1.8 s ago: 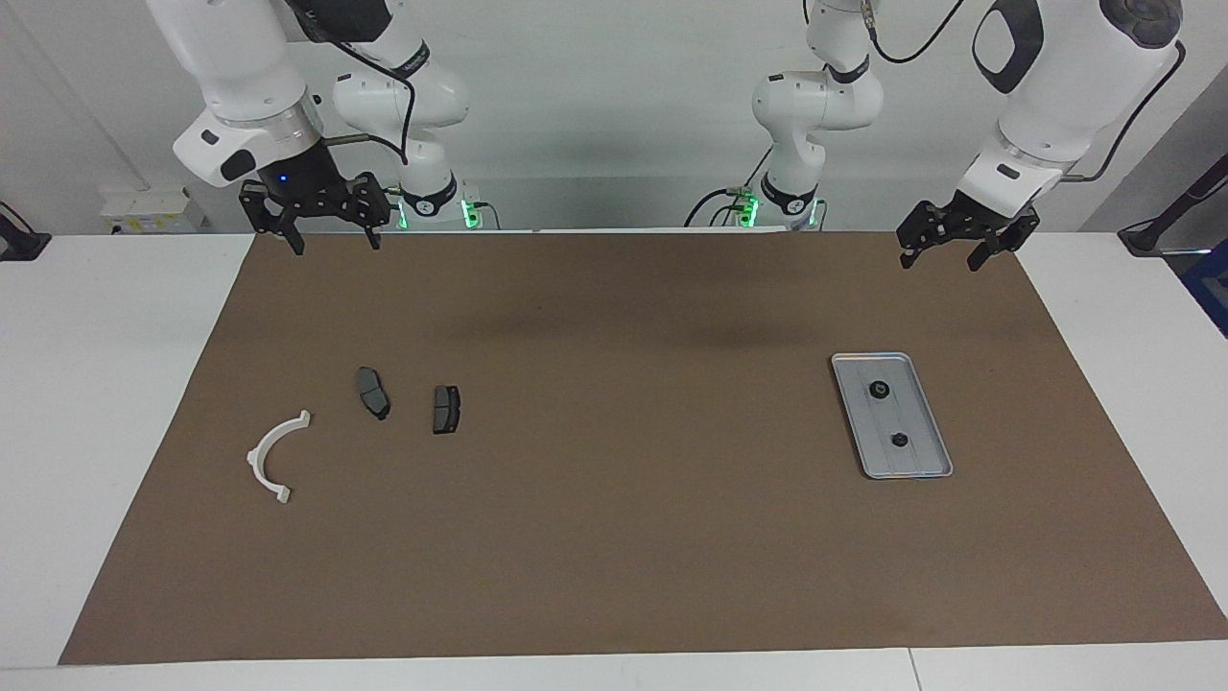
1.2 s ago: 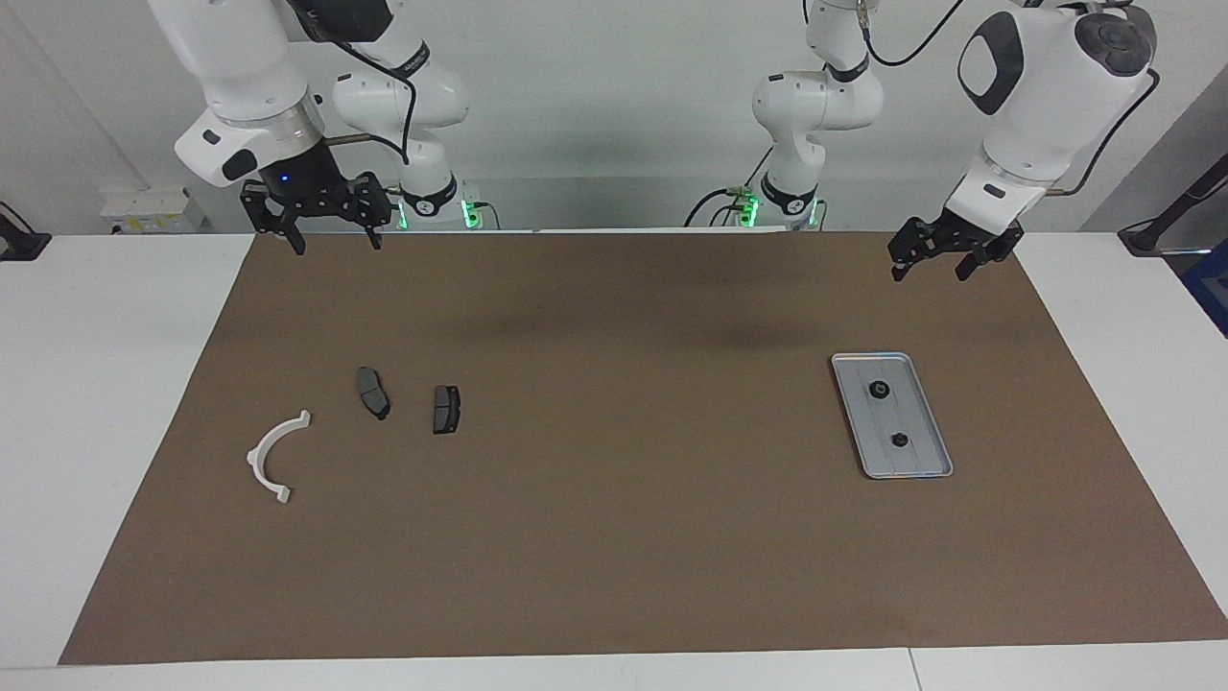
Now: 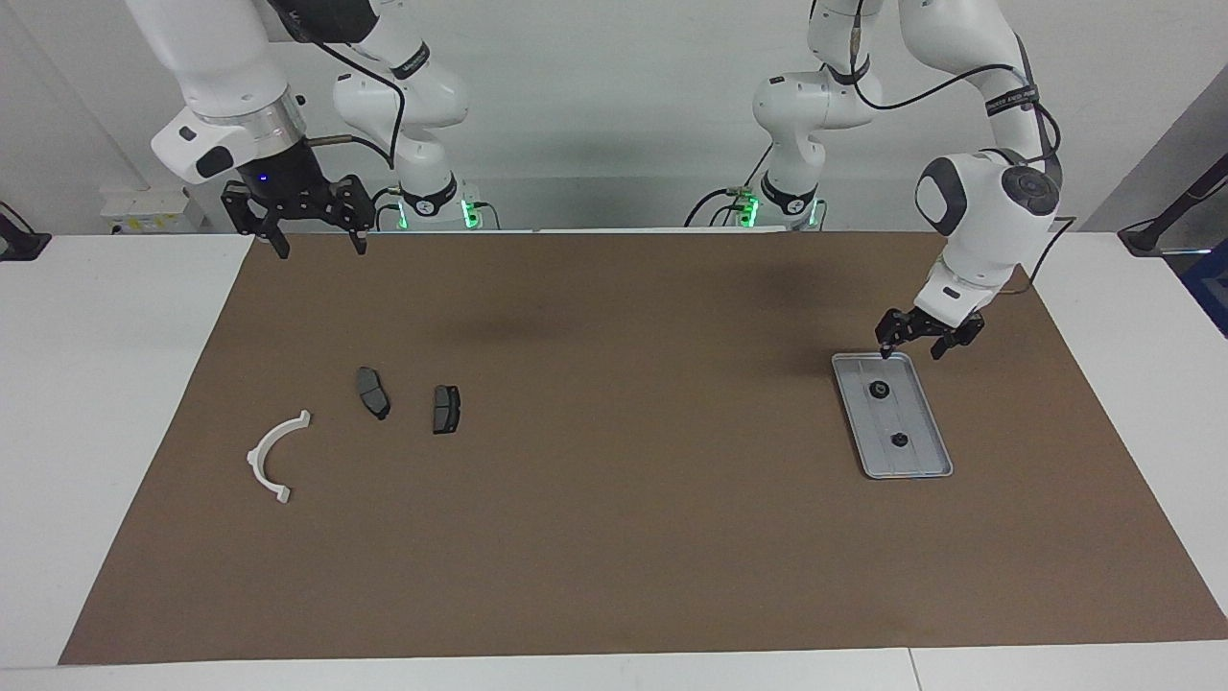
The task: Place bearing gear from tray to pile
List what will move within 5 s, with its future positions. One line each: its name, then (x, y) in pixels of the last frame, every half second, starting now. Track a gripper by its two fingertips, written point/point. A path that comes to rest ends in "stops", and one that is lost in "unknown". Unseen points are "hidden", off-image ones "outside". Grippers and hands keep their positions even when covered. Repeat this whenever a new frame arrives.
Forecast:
larger black bearing gear: (879, 390) (879, 390) (879, 390) (879, 390) (879, 390) (879, 390) (868, 387) (843, 382) (817, 377) (705, 381) (651, 404)
robot's left gripper: (886, 356)/(933, 356) (879, 371)/(925, 371) (869, 376)/(914, 376) (858, 379)/(902, 381) (856, 382)/(901, 383) (855, 386)/(898, 387) (868, 389)/(886, 389) (883, 385)/(901, 386) (831, 378)/(851, 377) (671, 374)/(690, 371) (643, 408)/(662, 404)
robot's right gripper: (287, 253)/(359, 250) (290, 253)/(362, 249) (290, 253)/(361, 249) (289, 252)/(361, 248) (296, 259)/(367, 255) (315, 299)/(381, 297) (336, 346)/(397, 347) (349, 379)/(406, 384) stops

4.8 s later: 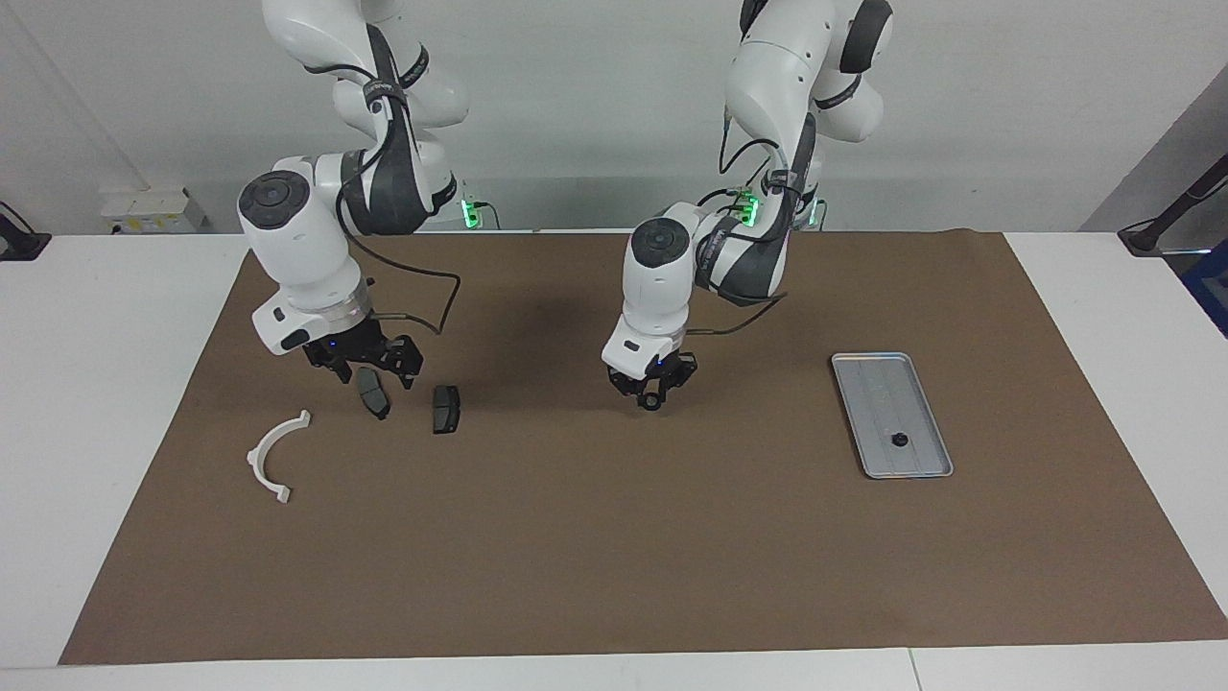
robot's left gripper: (640, 403)/(659, 400) (641, 410)/(660, 407) (637, 408)/(655, 405) (638, 408)/(657, 405) (630, 404)/(680, 396) (738, 421)/(795, 411) (862, 415)/(918, 412) (902, 409)/(957, 410) (887, 421)/(936, 423) (886, 430)/(935, 432) (884, 434)/(932, 436)
robot's right gripper: (349, 380)/(406, 385) (348, 380)/(405, 385) (348, 380)/(405, 385) (348, 380)/(405, 386) (348, 380)/(405, 386) (414, 368)/(468, 379) (511, 343)/(563, 355) (589, 329)/(641, 340) (622, 349)/(674, 362) (636, 383)/(685, 400) (621, 400)/(669, 420)

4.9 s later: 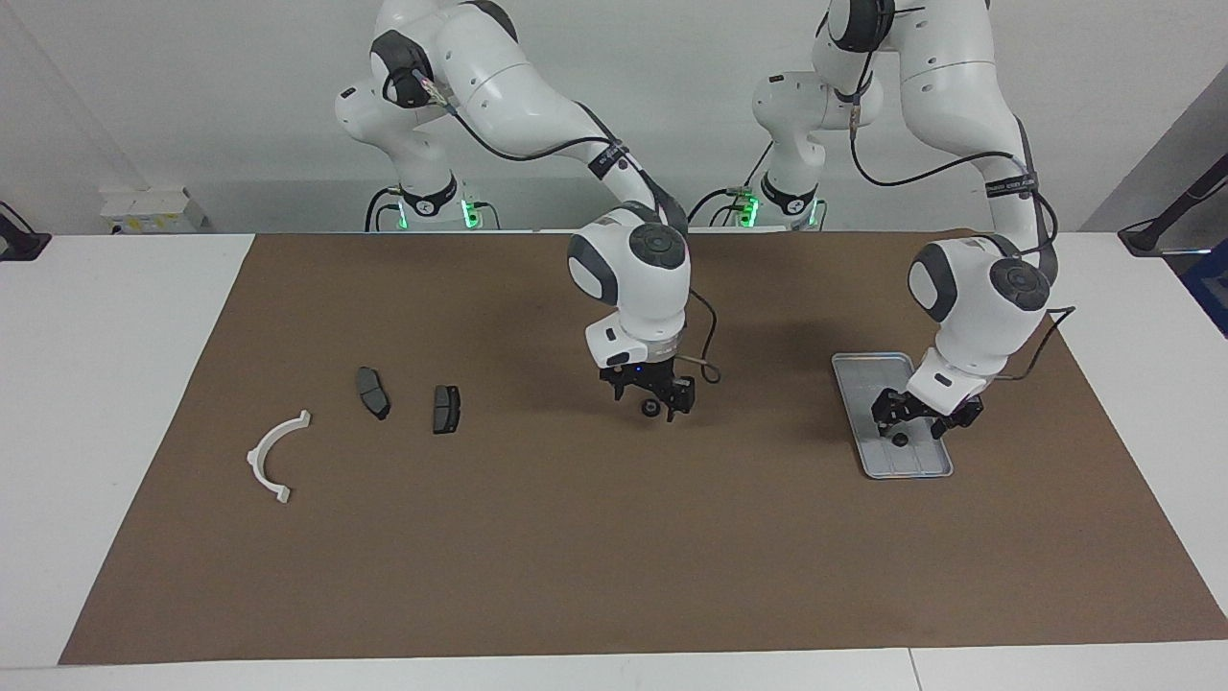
larger black bearing gear: (650, 407) (650, 407) (650, 407) (650, 407) (650, 407) (652, 407) (617, 417) (504, 401) (401, 407) (349, 450) (328, 475)
smaller black bearing gear: (900, 440) (900, 440) (900, 440) (899, 440) (917, 433) (926, 432) (920, 430) (824, 411) (729, 386) (662, 365) (651, 369)
robot's left gripper: (884, 433)/(933, 435) (878, 438)/(926, 440) (879, 439)/(924, 441) (890, 443)/(903, 443) (917, 434)/(931, 434) (926, 434)/(939, 433) (923, 432)/(936, 431) (832, 417)/(847, 416) (718, 385)/(732, 384) (648, 364)/(661, 364) (644, 374)/(656, 373)
robot's right gripper: (621, 400)/(669, 419) (623, 401)/(670, 421) (632, 395)/(679, 412) (628, 399)/(673, 416) (638, 405)/(666, 415) (643, 407)/(661, 414) (610, 417)/(629, 424) (503, 391)/(525, 395) (374, 404)/(400, 403) (342, 452)/(364, 452) (316, 478)/(338, 477)

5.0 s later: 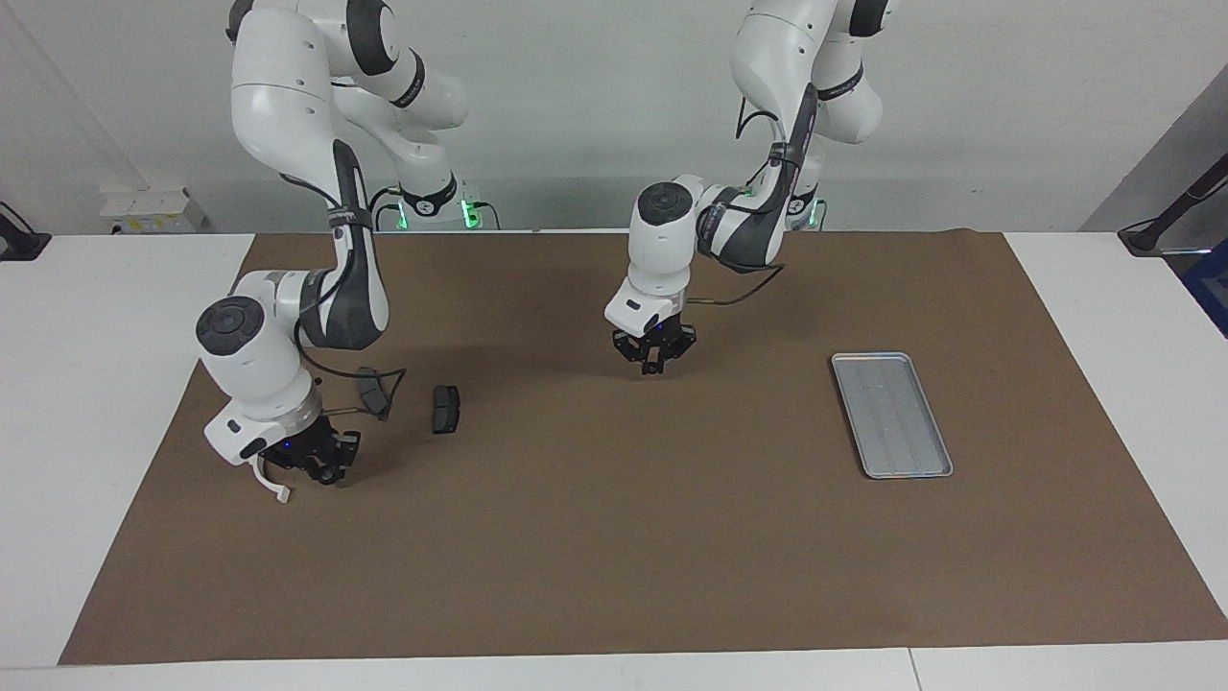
robot's left gripper: (643, 373)/(656, 372) (644, 382)/(657, 381) (646, 385)/(659, 384) (648, 387)/(660, 386) (634, 386)/(676, 383) (685, 397)/(738, 387) (867, 407)/(917, 390) (943, 369)/(1001, 356) (919, 307)/(980, 301) (920, 290)/(981, 286) (918, 292)/(980, 288)
robot's right gripper: (316, 477)/(338, 475) (322, 486)/(343, 485) (322, 488)/(344, 487) (306, 486)/(363, 483) (307, 459)/(369, 454) (336, 409)/(400, 409) (470, 355)/(527, 369) (556, 317)/(608, 335) (597, 320)/(647, 337) (609, 343)/(656, 360) (625, 364)/(671, 382)

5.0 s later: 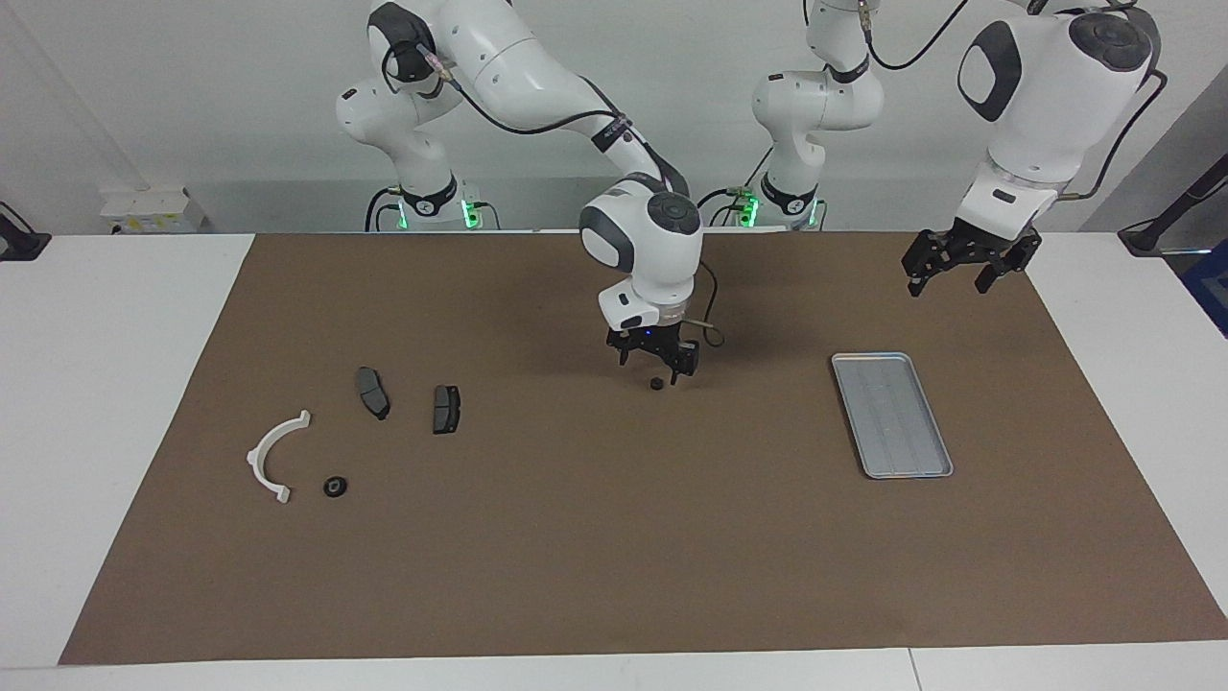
smaller black bearing gear: (656, 384) (656, 384) (656, 384) (656, 384) (656, 384) (655, 387) (653, 383) (601, 375) (509, 378) (422, 395) (381, 428)
robot's left gripper: (918, 292)/(980, 288) (915, 273)/(977, 270) (918, 262)/(980, 259) (917, 261)/(980, 258) stops
robot's right gripper: (625, 365)/(672, 383) (629, 375)/(676, 393) (631, 379)/(678, 396) (630, 381)/(676, 397) (640, 387)/(667, 397) (648, 390)/(659, 394) (646, 386)/(658, 390) (606, 381)/(619, 385) (503, 372)/(518, 374) (411, 396)/(427, 396) (373, 434)/(388, 434)

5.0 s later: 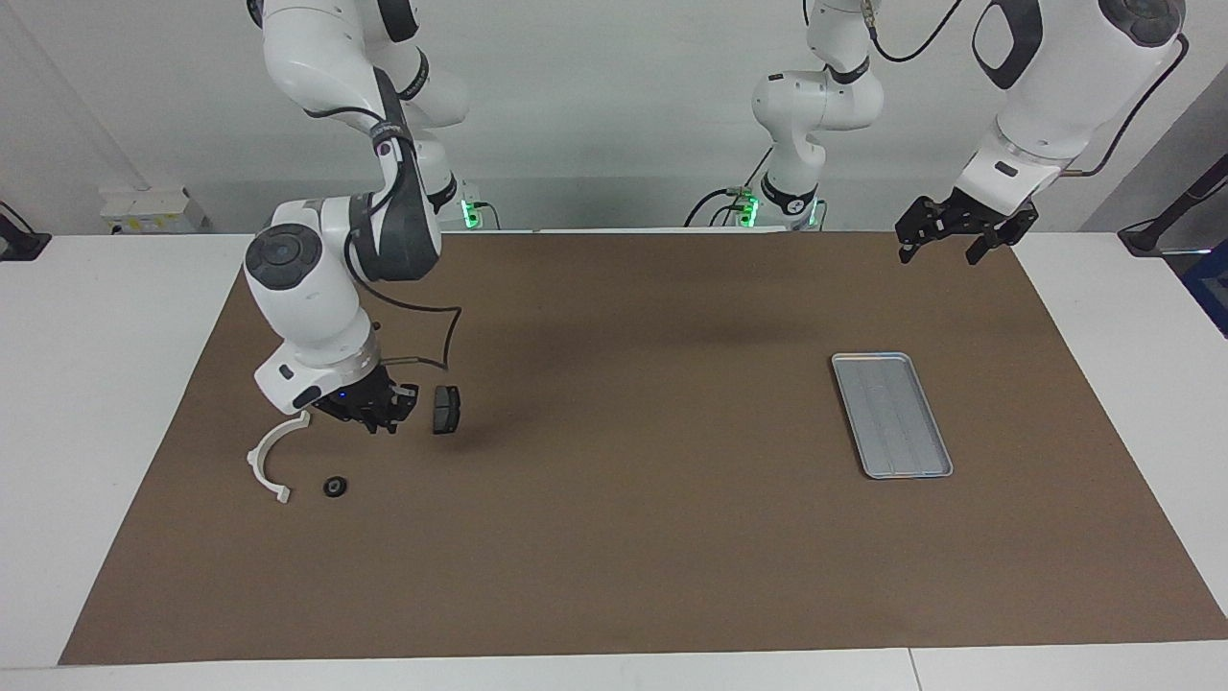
smaller black bearing gear: (382, 426) (378, 451) (382, 457) stops
robot's right gripper: (374, 430)/(390, 430) (372, 456)/(386, 456) (379, 473)/(392, 473) (378, 474)/(394, 474) (356, 470)/(410, 471) (354, 470)/(409, 471) (353, 470)/(409, 471) (341, 449)/(400, 448) (320, 363)/(385, 362) (317, 276)/(386, 273) (313, 246)/(383, 244)

